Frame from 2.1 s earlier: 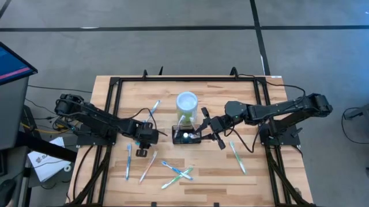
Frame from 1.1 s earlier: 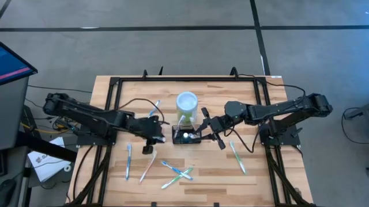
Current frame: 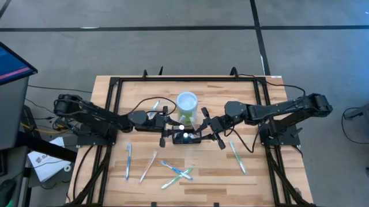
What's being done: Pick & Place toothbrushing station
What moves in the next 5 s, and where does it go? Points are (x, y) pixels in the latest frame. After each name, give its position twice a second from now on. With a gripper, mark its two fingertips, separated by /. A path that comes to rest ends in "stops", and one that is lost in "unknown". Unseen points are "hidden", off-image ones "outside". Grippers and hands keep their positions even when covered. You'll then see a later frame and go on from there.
small toothpaste tube with white cap: (180, 129) (185, 129) (191, 131) (193, 131) (193, 131) (192, 132) (192, 132) (192, 133) stops
robot's left gripper: (183, 126)/(183, 130) (188, 125)/(188, 129) (194, 127)/(194, 131) (195, 127)/(195, 130) (195, 126)/(195, 130) (195, 128)/(195, 131) (194, 127)/(195, 130) (194, 127)/(195, 131) (194, 127)/(195, 131) (194, 127)/(194, 132) (188, 126)/(188, 131)

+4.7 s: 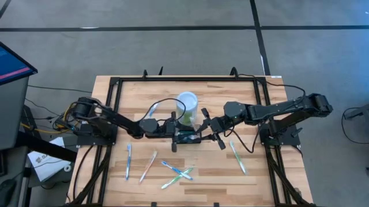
blue and white toothbrush: (152, 112) (152, 112) (152, 112) (152, 112) (152, 112) (153, 112) (154, 112) (155, 113) (157, 113) (159, 115) (161, 119)
robot's left gripper: (193, 128)/(193, 133) (182, 124)/(183, 128) (164, 120)/(165, 125) (148, 113)/(150, 117) (144, 117)/(146, 121) (143, 119)/(146, 122) (144, 119)/(146, 121) (145, 121)/(146, 121) (145, 121)/(146, 121) (147, 125)/(147, 126) (150, 128)/(150, 128)
robot's right gripper: (196, 141)/(193, 136) (196, 141)/(194, 136) (196, 141)/(194, 136) (196, 141)/(194, 136) (196, 141)/(194, 136) (196, 141)/(194, 136) (196, 141)/(194, 136) (196, 141)/(194, 136) (195, 138)/(193, 133) (191, 126)/(191, 120) (179, 126)/(178, 121)

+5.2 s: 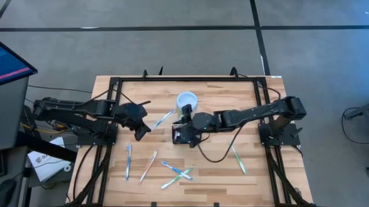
blue and white toothbrush: (162, 121) (160, 127) (158, 130) (159, 131) (159, 132) (161, 136) (163, 143) (170, 142) (182, 131) (193, 118) (197, 116)
robot's left gripper: (150, 130)/(150, 131) (150, 135)/(151, 135) (152, 135)/(152, 136) (152, 136)/(152, 136) (153, 136)/(153, 136) (153, 134)/(153, 136) (151, 123)/(151, 125) (152, 121)/(152, 122) (154, 119)/(154, 121) (155, 118)/(155, 120) (160, 119)/(161, 121)
robot's right gripper: (174, 128)/(173, 123) (168, 129)/(166, 125) (166, 130)/(163, 123) (161, 130)/(159, 124) (162, 128)/(162, 127) (163, 129)/(163, 129) (165, 139)/(165, 138) (171, 143)/(171, 143) (184, 130)/(184, 130) (195, 118)/(195, 118) (191, 119)/(191, 119)

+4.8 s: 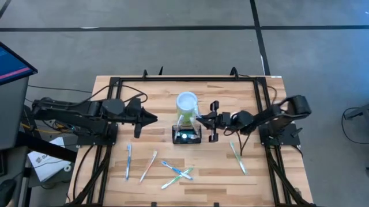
blue and white toothbrush: (198, 116) (195, 117) (191, 118) (189, 119) (189, 120) (187, 120) (187, 121) (186, 121) (179, 122) (179, 124) (178, 126)
robot's left gripper: (157, 118)/(158, 120) (164, 121)/(164, 123) (165, 120)/(166, 122) (174, 119)/(174, 121) (186, 121)/(186, 124) (187, 118)/(188, 121) (188, 119)/(188, 119) (188, 121)/(188, 121) (180, 122)/(180, 122) (175, 123)/(175, 123) (174, 125)/(174, 126)
robot's right gripper: (196, 117)/(196, 117) (189, 121)/(189, 120) (188, 122)/(188, 122) (188, 123)/(188, 122) (188, 123)/(188, 122) (187, 124)/(187, 123) stops

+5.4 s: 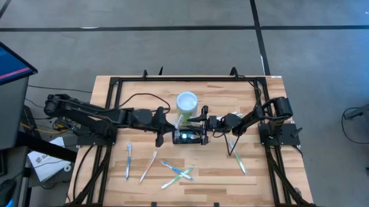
robot's left gripper: (177, 129)/(177, 129) (180, 133)/(180, 133) (180, 133)/(180, 134) (179, 133)/(179, 138) (174, 133)/(174, 137) (162, 138)/(163, 142) (152, 149)/(154, 152) (147, 155)/(150, 158) (150, 158)/(153, 161) stops
robot's right gripper: (187, 125)/(187, 120) (188, 122)/(188, 117) (192, 118)/(192, 113) (192, 116)/(192, 111) (191, 115)/(192, 110) (191, 114)/(192, 109) stops

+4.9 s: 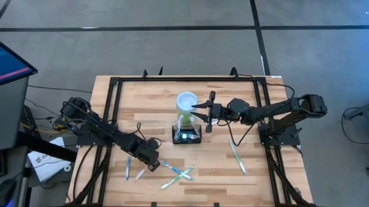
pink and white toothbrush: (148, 166) (153, 153) (161, 138) (167, 127) (173, 116) (180, 114) (188, 115) (190, 115) (190, 115) (194, 115) (195, 116)
robot's left gripper: (151, 160)/(151, 160) (157, 148)/(157, 148) (164, 135)/(164, 135) (171, 123)/(171, 123) (175, 114)/(175, 114) (182, 113)/(182, 113) (191, 114)/(191, 114) (191, 114)/(191, 114) (191, 113)/(191, 115) (181, 111)/(181, 114) (176, 114)/(176, 117)
robot's right gripper: (191, 112)/(191, 107) (191, 112)/(191, 107) (190, 115)/(190, 109) (187, 119)/(187, 114) (187, 119)/(187, 114) (187, 119)/(187, 113) (187, 118)/(187, 113) (187, 117)/(187, 116) (187, 117)/(187, 116) (190, 117)/(190, 115) (192, 117)/(192, 116)

